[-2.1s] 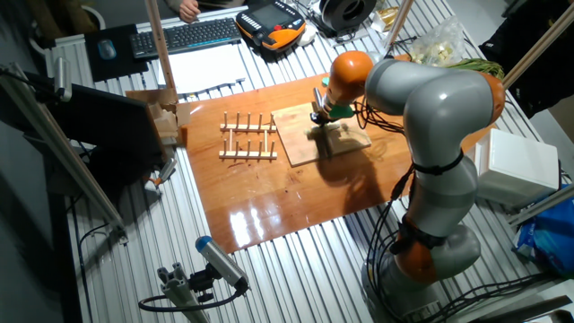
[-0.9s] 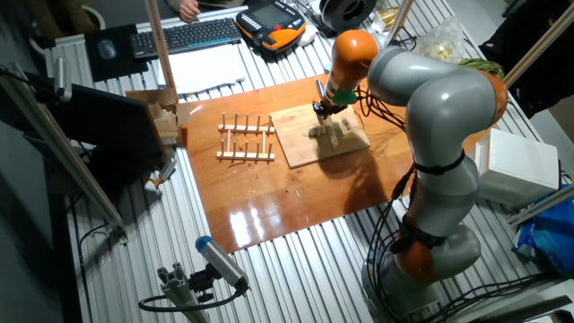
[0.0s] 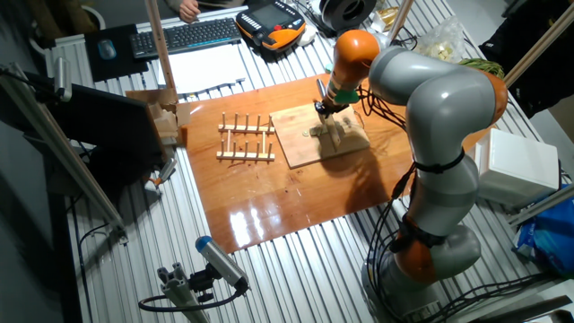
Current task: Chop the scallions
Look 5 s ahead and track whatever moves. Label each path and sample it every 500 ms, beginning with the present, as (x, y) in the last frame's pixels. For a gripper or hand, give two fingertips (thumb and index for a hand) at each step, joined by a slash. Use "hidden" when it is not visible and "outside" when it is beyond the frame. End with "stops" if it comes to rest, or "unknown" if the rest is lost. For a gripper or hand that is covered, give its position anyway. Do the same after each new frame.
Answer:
kitchen knife with metal handle: (326, 111) (326, 111) (326, 111) (325, 113) (324, 115) (322, 118) (320, 123) (320, 124) (321, 121) stops
gripper: (324, 117)/(325, 117) (324, 117)/(325, 117) (324, 117)/(325, 117) (324, 118)/(324, 118) (323, 120)/(323, 120) (321, 125)/(321, 125) (317, 130)/(318, 130) (316, 130)/(317, 130) (317, 125)/(318, 125) stops

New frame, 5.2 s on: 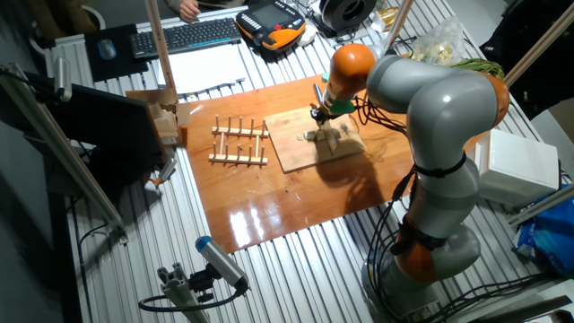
kitchen knife with metal handle: (324, 118) (323, 118) (323, 119) (323, 120) (322, 123) (321, 126) (321, 125) (320, 121) (320, 117) (320, 112) (318, 104)
human hand: (197, 12)/(195, 17) (197, 12)/(195, 17) (197, 12)/(195, 17) (197, 12)/(195, 17) (197, 12)/(195, 17) (197, 12)/(195, 17) (197, 12)/(195, 17) (197, 12)/(195, 17) (197, 12)/(195, 17) (197, 12)/(195, 17) (217, 4)/(214, 10)
gripper: (320, 123)/(321, 123) (321, 124)/(321, 124) (321, 124)/(321, 124) (320, 126)/(320, 126) (320, 129)/(320, 129) (317, 132)/(318, 132) (317, 132)/(318, 132) (319, 125)/(319, 125) (317, 123)/(317, 123) (317, 117)/(317, 117) (314, 108)/(315, 108)

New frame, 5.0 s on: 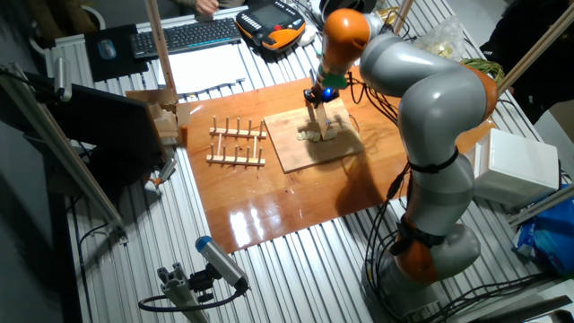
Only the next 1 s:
human hand: (217, 4)/(214, 10) (219, 17)/(215, 23) (219, 18)/(215, 24)

